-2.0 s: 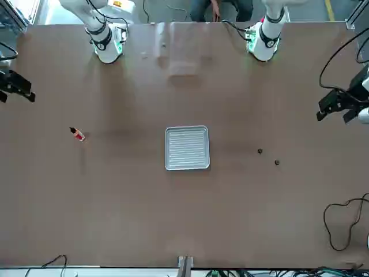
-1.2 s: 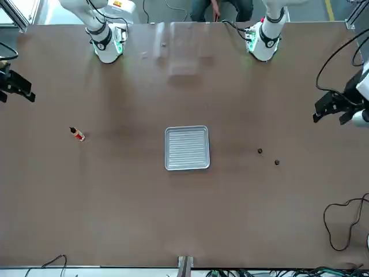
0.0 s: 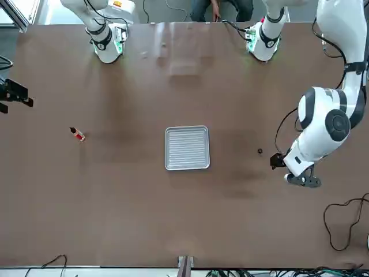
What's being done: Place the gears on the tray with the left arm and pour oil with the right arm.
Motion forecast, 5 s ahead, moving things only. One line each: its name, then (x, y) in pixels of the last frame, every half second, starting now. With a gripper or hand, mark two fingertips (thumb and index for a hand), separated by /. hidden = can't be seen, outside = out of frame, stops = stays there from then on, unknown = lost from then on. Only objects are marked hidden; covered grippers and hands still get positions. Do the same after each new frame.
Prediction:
left gripper: (32, 104)/(7, 111) (29, 102)/(11, 118) (35, 102)/(24, 123) (40, 103)/(35, 127) (44, 107)/(42, 133) (56, 113)/(54, 136) (67, 118)/(65, 139) (73, 121)/(71, 140) (77, 121)/(74, 140) (80, 122)/(77, 139) (82, 124)/(79, 139)
right gripper: (273, 167)/(285, 167) (266, 170)/(279, 171) (253, 162)/(265, 163) (246, 154)/(257, 157) (248, 151)/(259, 153) (255, 151)/(264, 153) (254, 150)/(264, 153) (254, 150)/(264, 152) (255, 150)/(263, 152) stops

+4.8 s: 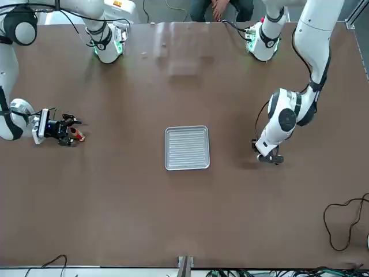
small oil bottle with red label: (78, 134) (78, 134) (78, 134) (78, 134) (78, 134) (77, 134) (78, 135) (79, 136) (79, 138) (94, 144) (106, 148)
left gripper: (81, 122)/(78, 139) (83, 125)/(80, 140) (82, 127)/(80, 140) (82, 128)/(80, 140) (82, 129)/(80, 139) (82, 130)/(80, 138) (82, 132)/(80, 138) (83, 133)/(80, 140) (83, 135)/(81, 142) (98, 140)/(96, 147) (110, 144)/(109, 152)
right gripper: (257, 151)/(262, 152) (258, 151)/(262, 152) (261, 153)/(265, 154) (242, 154)/(246, 155) (214, 152)/(219, 154) (199, 150)/(203, 151) (190, 149)/(194, 150) (188, 150)/(194, 152) (187, 151)/(194, 153) (207, 159)/(215, 161) (240, 167)/(249, 169)

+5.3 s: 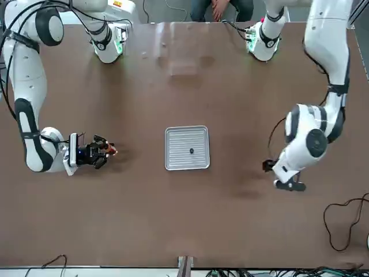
small oil bottle with red label: (110, 149) (107, 146) (110, 140) (117, 132) (124, 124) stops
left gripper: (114, 145)/(111, 153) (111, 142)/(109, 151) (114, 136)/(113, 144) (121, 128)/(120, 136) (128, 120)/(128, 129) stops
right gripper: (266, 171)/(276, 171) (274, 170)/(284, 170) (274, 167)/(283, 168) (273, 165)/(282, 166) (273, 163)/(281, 163) (274, 163)/(280, 163) (275, 163)/(279, 163) (266, 163)/(270, 164) (230, 161)/(234, 162) (200, 153)/(204, 155) (191, 151)/(195, 153)

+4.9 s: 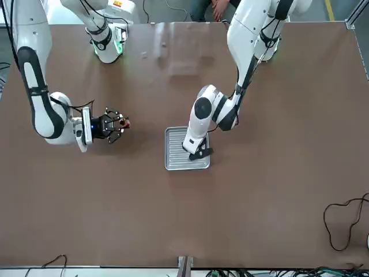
small oil bottle with red label: (125, 123) (125, 123) (132, 124) (142, 125) (155, 124) (165, 121) (171, 118) (175, 121) (180, 121) (182, 120) (184, 119)
left gripper: (128, 118)/(128, 128) (129, 118)/(129, 128) (136, 119)/(136, 128) (146, 120)/(146, 129) (159, 119)/(159, 128) (169, 117)/(168, 124) (175, 115)/(175, 121) (179, 118)/(179, 121) (184, 119)/(184, 121) (186, 118)/(186, 121) (188, 117)/(188, 120)
right gripper: (190, 151)/(194, 152) (194, 154)/(198, 155) (192, 157)/(199, 159) (196, 163)/(204, 165) (223, 171)/(233, 173) (255, 174)/(268, 175) (283, 169)/(302, 169) (303, 147)/(328, 148) (311, 121)/(336, 122) (313, 110)/(338, 111) (314, 110)/(339, 110)

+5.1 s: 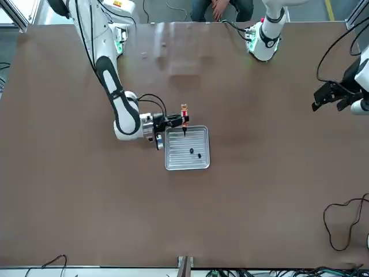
small oil bottle with red label: (184, 118) (184, 118) (169, 123) (139, 128) (116, 131) (98, 133) (90, 132) (89, 131) stops
left gripper: (189, 117)/(189, 120) (189, 118)/(189, 121) (173, 122)/(173, 125) (143, 125)/(143, 128) (120, 128)/(120, 133) (102, 129)/(101, 136) (93, 129)/(92, 136) (93, 128)/(91, 135) stops
hand on the right: (212, 8)/(213, 17) (212, 8)/(213, 17) (212, 8)/(213, 17) (215, 11)/(216, 19) (218, 12)/(217, 18) (217, 8)/(215, 15) (216, 8)/(214, 14) outside outside outside outside

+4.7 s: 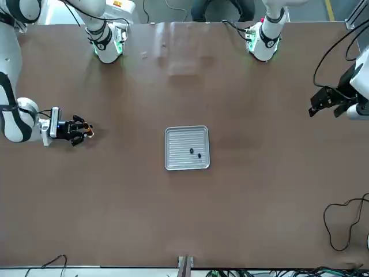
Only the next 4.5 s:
left gripper: (92, 126)/(91, 134) (93, 126)/(92, 133) (95, 125)/(93, 133) (95, 123)/(94, 135) (93, 121)/(91, 138) (88, 120)/(86, 140) (80, 121)/(77, 140) (62, 115)/(60, 136) (50, 107)/(47, 132) (39, 107)/(35, 136)
right gripper: (311, 115)/(336, 116) (311, 115)/(336, 116) (311, 115)/(336, 116) (311, 115)/(336, 116) (311, 115)/(336, 116) (311, 116)/(336, 116) (311, 116)/(337, 117) (313, 116)/(338, 117) (314, 116)/(339, 117) (317, 117)/(344, 116)

